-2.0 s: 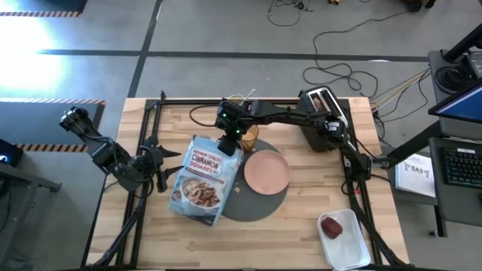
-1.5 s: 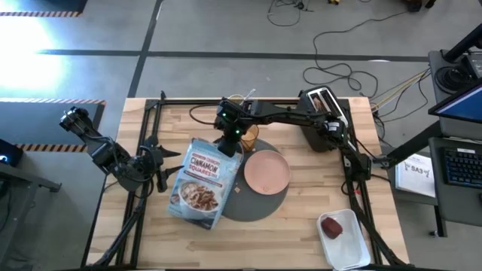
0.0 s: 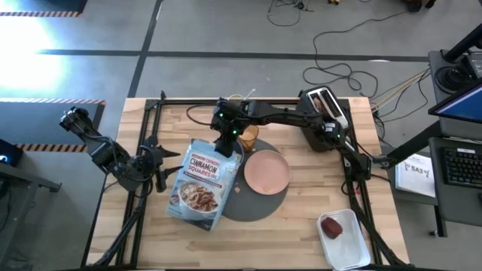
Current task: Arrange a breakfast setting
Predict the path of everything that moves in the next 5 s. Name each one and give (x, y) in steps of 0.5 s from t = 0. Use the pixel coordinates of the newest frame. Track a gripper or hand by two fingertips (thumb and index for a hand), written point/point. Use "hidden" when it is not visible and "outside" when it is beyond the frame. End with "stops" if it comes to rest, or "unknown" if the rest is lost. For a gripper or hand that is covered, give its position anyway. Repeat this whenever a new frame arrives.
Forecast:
light blue cereal box: (203, 184) (203, 185) (203, 186) (203, 186) (201, 191) (200, 194) (202, 195) (209, 181) (212, 195) (214, 209) (217, 224)
robot's left gripper: (181, 155)/(183, 166) (181, 155)/(183, 166) (180, 155)/(183, 165) (180, 154)/(182, 165) (180, 154)/(182, 165) (180, 154)/(182, 165) (179, 151)/(182, 162) (179, 162)/(179, 172) (177, 171)/(178, 181) (176, 186)/(175, 197) (181, 196)/(178, 210)
robot's right gripper: (216, 148)/(218, 142) (216, 145)/(218, 138) (215, 150)/(217, 144) (215, 152)/(216, 146) (214, 158)/(214, 154) (213, 159)/(213, 159) (211, 160)/(211, 160) (213, 153)/(213, 153) (213, 172)/(213, 172) (213, 183)/(213, 183) (216, 196)/(216, 196)

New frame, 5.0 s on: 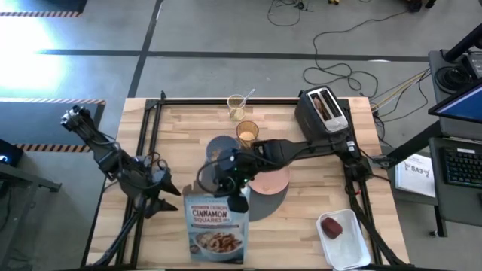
light blue cereal box: (217, 224) (216, 230) (214, 238) (215, 242) (216, 245) (217, 245) (212, 239) (207, 234) (200, 225) (191, 209) (186, 207)
robot's left gripper: (181, 196)/(178, 210) (182, 210)/(175, 222) (183, 227)/(173, 241) (194, 229)/(185, 246) (198, 245)/(187, 262) (200, 242)/(199, 245) (193, 235)/(193, 235) (184, 225)/(184, 225) (179, 211)/(179, 211) (171, 205)/(171, 205) (162, 198)/(162, 198)
robot's right gripper: (216, 196)/(216, 196) (217, 214)/(217, 214) (218, 235)/(218, 235) (223, 246)/(223, 246) (225, 250)/(225, 250) (227, 254)/(227, 254) (223, 246)/(222, 243) (219, 228)/(218, 218) (222, 208)/(223, 200) stops

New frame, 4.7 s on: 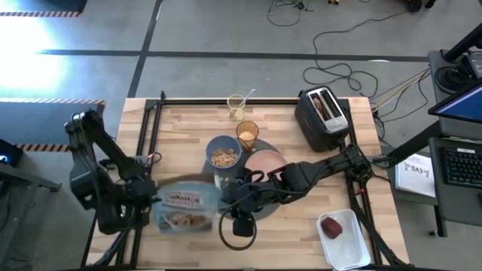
light blue cereal box: (187, 203) (186, 210) (185, 216) (188, 230) (189, 231) (191, 233) (192, 238) (193, 241) (194, 239) (196, 234) (192, 225)
robot's left gripper: (162, 200)/(162, 200) (157, 202)/(157, 202) (154, 221)/(154, 221) (161, 233)/(161, 233) (162, 237)/(162, 237) (164, 239)/(164, 239) (167, 253)/(167, 253) (169, 251)/(169, 251) (171, 247)/(171, 256) (181, 224)/(184, 239) (170, 215)/(176, 227)
robot's right gripper: (222, 208)/(223, 200) (222, 207)/(222, 200) (221, 204)/(222, 198) (223, 205)/(224, 195) (224, 216)/(225, 203) (222, 224)/(223, 211) (217, 229)/(217, 216) (219, 232)/(219, 232) (217, 225)/(217, 225) (224, 221)/(224, 221) (221, 206)/(221, 206)

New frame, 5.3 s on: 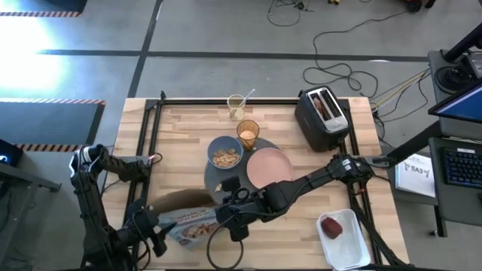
light blue cereal box: (189, 219) (188, 218) (186, 220) (187, 221) (186, 217) (187, 209) (190, 199) (193, 189) (194, 176) (193, 159) (194, 144)
human hand: outside outside outside outside outside outside outside outside outside (120, 53)/(122, 59) (130, 29)/(131, 36)
robot's left gripper: (170, 212)/(176, 224) (169, 214)/(175, 224) (164, 219)/(170, 230) (168, 219)/(172, 229) (168, 223)/(168, 223) (161, 213)/(161, 213) (170, 197)/(170, 197) (172, 186)/(172, 186) (174, 182)/(174, 182) (175, 164)/(175, 164) (175, 149)/(175, 149)
robot's right gripper: (219, 205)/(219, 205) (218, 206)/(218, 206) (216, 204)/(216, 203) (214, 206)/(214, 206) (215, 209)/(216, 206) (221, 202)/(223, 192) (225, 198)/(226, 190) (230, 197)/(231, 188) (230, 192)/(231, 184) stops

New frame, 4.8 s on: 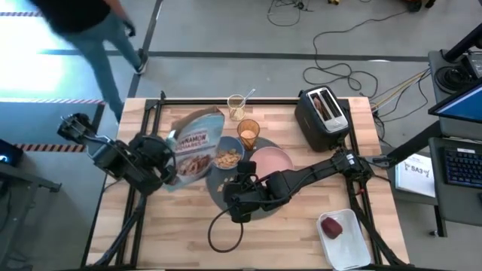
light blue cereal box: (194, 149) (194, 135) (178, 108) (174, 108) (170, 108) (168, 108) (167, 109) (166, 110) (166, 110) (165, 109) (162, 108)
robot's left gripper: (174, 152)/(174, 152) (175, 143)/(175, 143) (166, 121)/(166, 121) (162, 130)/(162, 130) (162, 128)/(162, 128) (165, 131)/(166, 131) (160, 133)/(168, 134) (163, 138)/(175, 139) (164, 140)/(175, 139) (167, 139)/(177, 138) (166, 139)/(172, 138)

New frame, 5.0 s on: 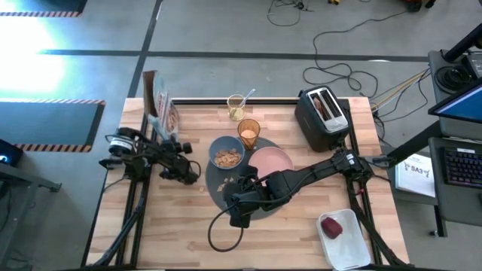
robot's left gripper: (166, 139)/(172, 138) (158, 136)/(164, 135) (160, 139)/(166, 138) (161, 139)/(167, 138) (162, 142)/(171, 142) (164, 151)/(174, 150) (178, 169)/(188, 173) (202, 177)/(207, 187) (200, 170)/(207, 180) (199, 166)/(204, 175) (193, 159)/(198, 167)
robot's right gripper: (230, 197)/(232, 189) (230, 197)/(232, 189) (230, 197)/(232, 189) (230, 197)/(232, 189) (230, 196)/(232, 188) (230, 196)/(232, 188) (230, 196)/(232, 188) (230, 196)/(231, 188) (227, 197)/(229, 189) (213, 199)/(216, 191) (208, 185)/(211, 177)

